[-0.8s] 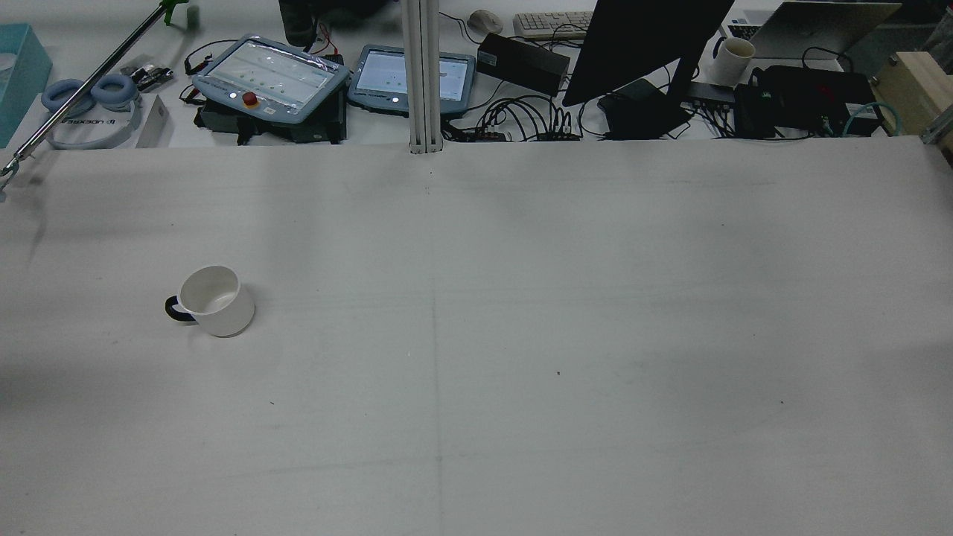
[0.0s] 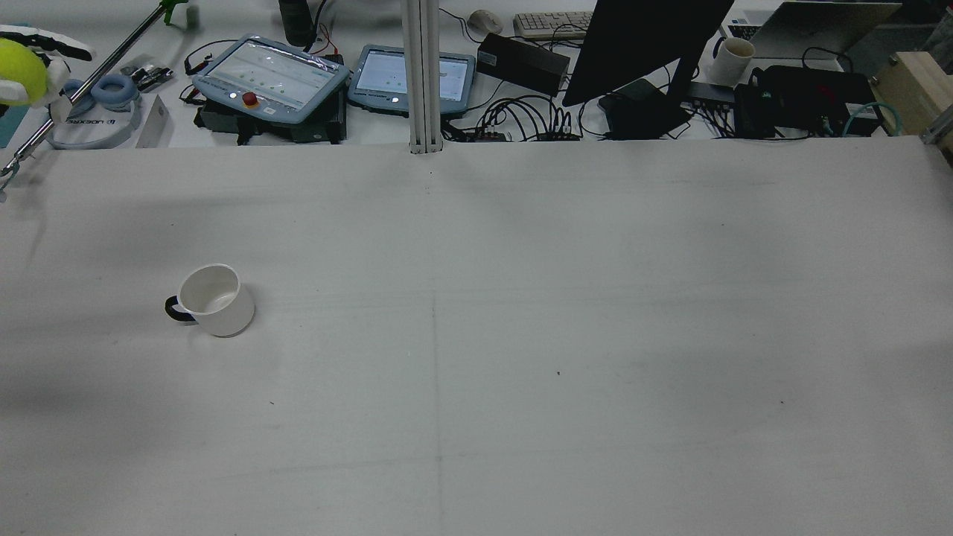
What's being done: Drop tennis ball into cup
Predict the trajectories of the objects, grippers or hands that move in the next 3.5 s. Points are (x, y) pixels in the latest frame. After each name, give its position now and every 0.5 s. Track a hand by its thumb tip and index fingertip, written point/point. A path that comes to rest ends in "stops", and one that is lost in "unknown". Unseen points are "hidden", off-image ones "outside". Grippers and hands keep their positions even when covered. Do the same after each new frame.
yellow tennis ball: (13, 73) (87, 131) (160, 190) (189, 216) (194, 225) (210, 281) (216, 302) (213, 303)
five-fingered robot hand: (24, 94)/(91, 57) (92, 154)/(162, 115) (160, 213)/(233, 173) (189, 240)/(264, 182) (195, 250)/(258, 180) (193, 252)/(255, 185) (192, 230)/(246, 165) outside

